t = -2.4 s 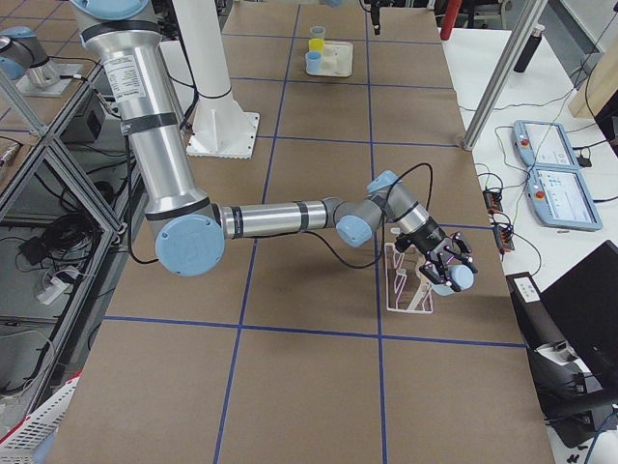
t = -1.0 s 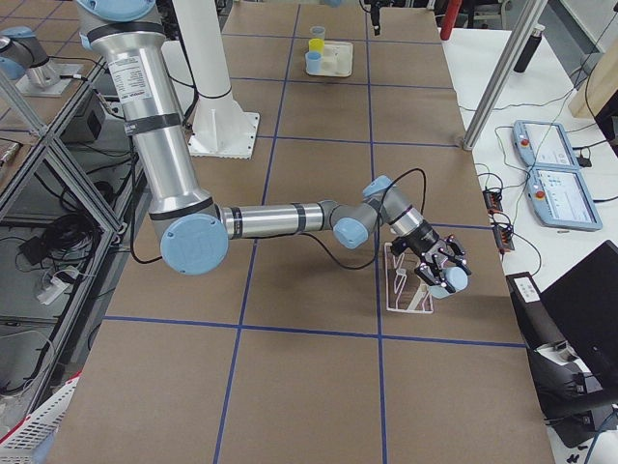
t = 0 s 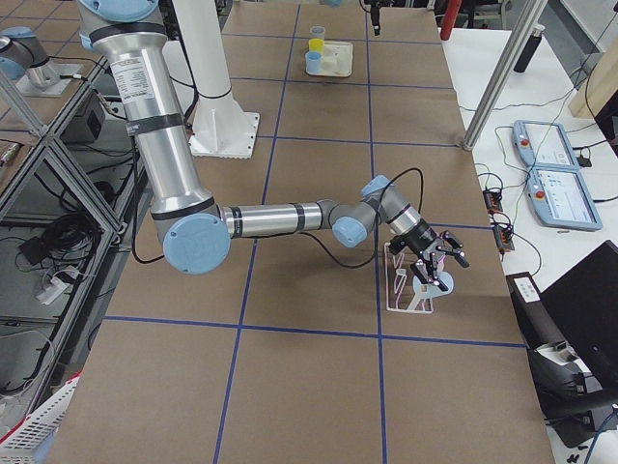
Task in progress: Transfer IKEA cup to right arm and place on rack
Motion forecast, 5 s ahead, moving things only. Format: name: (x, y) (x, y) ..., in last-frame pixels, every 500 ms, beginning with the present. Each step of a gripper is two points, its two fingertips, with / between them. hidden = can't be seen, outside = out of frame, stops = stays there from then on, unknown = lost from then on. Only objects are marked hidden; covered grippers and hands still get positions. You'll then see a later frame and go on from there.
robot's left gripper: (378, 30)/(378, 35) (378, 30)/(377, 35) (378, 28)/(377, 33) (373, 19)/(370, 25) (363, 8)/(358, 15) (348, 11)/(344, 18) (343, 34)/(341, 42) (347, 45)/(348, 53) (346, 51)/(346, 56) stops
robot's right gripper: (447, 291)/(465, 269) (449, 283)/(467, 260) (455, 259)/(476, 234) (439, 235)/(467, 217) (414, 194)/(443, 193) (386, 161)/(407, 174) (369, 145)/(387, 157) (366, 144)/(384, 156) stops

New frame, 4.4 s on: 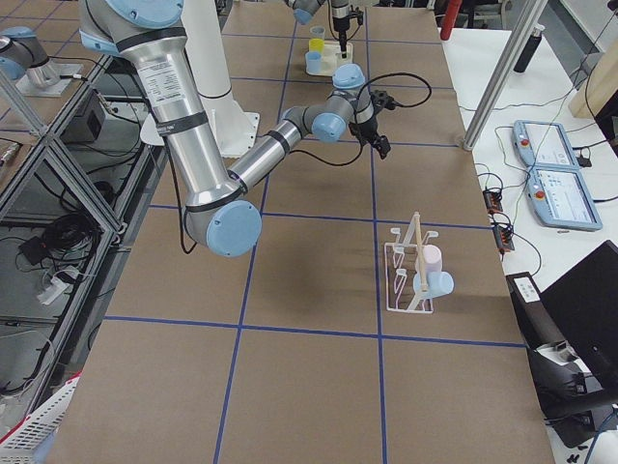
cream white cup: (343, 57) (350, 55) (357, 52) (363, 51) (367, 50) (370, 50) (370, 54) (368, 59) stops
robot's left gripper: (344, 53)/(344, 58) (344, 55)/(344, 55) (351, 45)/(351, 45) (364, 44)/(365, 44) (371, 41)/(371, 41) (371, 43)/(371, 42) (367, 49)/(367, 49) (365, 54)/(365, 54) stops
robot's right gripper: (364, 145)/(383, 157) (363, 145)/(382, 157) (362, 143)/(381, 153) (363, 130)/(382, 140) (368, 107)/(389, 115) (358, 87)/(378, 94) (355, 72)/(375, 78) (354, 69)/(375, 73) stops

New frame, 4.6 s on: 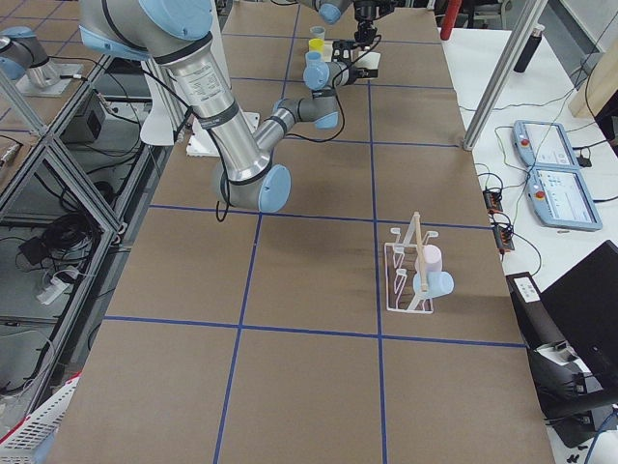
cream white cup: (368, 63) (368, 64) (368, 65) (368, 67) (386, 88) (406, 115) (426, 143) (446, 170) (456, 197) (455, 207) (452, 214)
robot's left gripper: (365, 59)/(366, 59) (366, 58)/(366, 58) (364, 58)/(367, 58) (366, 51)/(375, 48) (371, 47)/(378, 45) (370, 46)/(375, 45) stops
robot's right gripper: (355, 70)/(376, 71) (357, 71)/(376, 72) (360, 72)/(375, 72) (362, 74)/(377, 75) (376, 92)/(391, 92) (398, 120)/(414, 117) (421, 156)/(438, 144) (444, 183)/(457, 164) (458, 207)/(466, 187) (458, 226)/(467, 207) (454, 227)/(463, 208)

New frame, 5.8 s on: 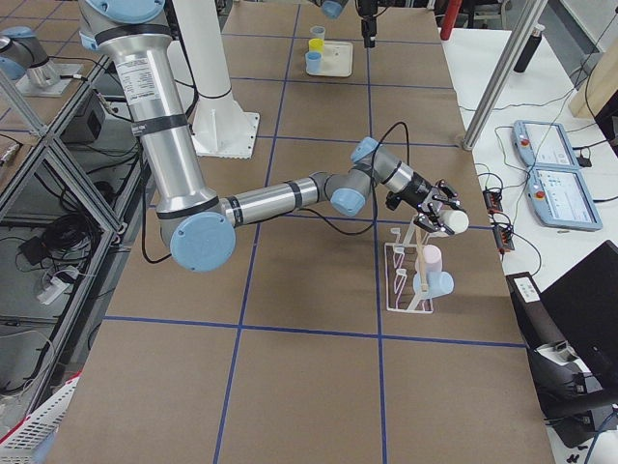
cream white cup: (451, 222) (447, 226) (442, 231) (436, 235) (430, 239) stops
robot's left gripper: (367, 48)/(372, 48) (367, 48)/(372, 48) (367, 48)/(372, 48) (367, 48)/(372, 48) (367, 48)/(372, 48) (368, 45)/(372, 45) (367, 33)/(368, 34) (356, 20)/(355, 24) (339, 13)/(335, 20) (324, 11)/(319, 19) (321, 17)/(318, 24)
robot's right gripper: (453, 233)/(463, 215) (450, 237)/(460, 219) (445, 239)/(455, 222) (440, 241)/(451, 223) (436, 242)/(450, 218) (439, 225)/(453, 200) (429, 205)/(449, 181) (413, 183)/(436, 172) (377, 164)/(398, 170) (350, 152)/(370, 164) (348, 151)/(367, 164)

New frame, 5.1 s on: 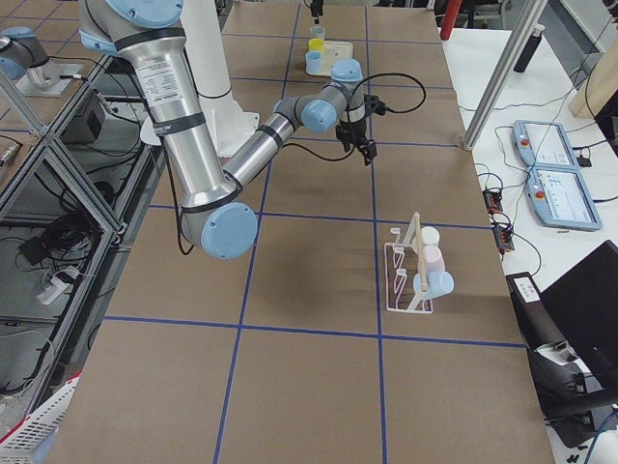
grey cup: (318, 36) (318, 36) (318, 36) (319, 37) (320, 39) (334, 32) (351, 21) (368, 11) (372, 16) (369, 29) (365, 39)
robot's left gripper: (322, 17)/(318, 24) (323, 21)/(321, 28) (322, 25)/(321, 29) (321, 28)/(320, 29) (322, 30)/(321, 30) (324, 28)/(324, 29) (346, 15)/(346, 15) (366, 4)/(366, 4) (376, 1)/(376, 1) (369, 21)/(369, 21) (364, 30)/(365, 30)
robot's right gripper: (348, 151)/(367, 164) (348, 152)/(367, 164) (348, 152)/(367, 164) (349, 151)/(367, 164) (349, 151)/(368, 163) (350, 145)/(369, 156) (358, 137)/(379, 146) (362, 121)/(384, 129) (360, 103)/(382, 109) (353, 88)/(375, 92) (345, 77)/(365, 80)

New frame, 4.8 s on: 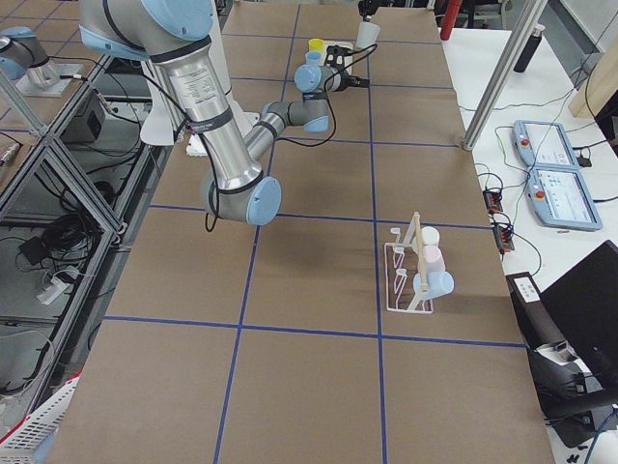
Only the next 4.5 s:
grey cup: (367, 36) (363, 43) (358, 50) (356, 53) (355, 54) (353, 56) (353, 58) (354, 59) stops
robot's left gripper: (365, 27)/(366, 27) (361, 36)/(361, 36) (356, 44)/(356, 44) (354, 48)/(355, 48) (353, 49)/(353, 49) (352, 50)/(352, 50) (351, 52)/(352, 52) (351, 53)/(351, 53) (351, 52)/(352, 52) (354, 45)/(362, 42)
robot's right gripper: (348, 79)/(368, 83) (343, 72)/(364, 75) (344, 66)/(364, 70) (344, 65)/(364, 69) (343, 65)/(364, 68) (343, 64)/(363, 67) (343, 63)/(361, 67) (345, 63)/(362, 66) (347, 64)/(363, 67) (351, 67)/(366, 70)

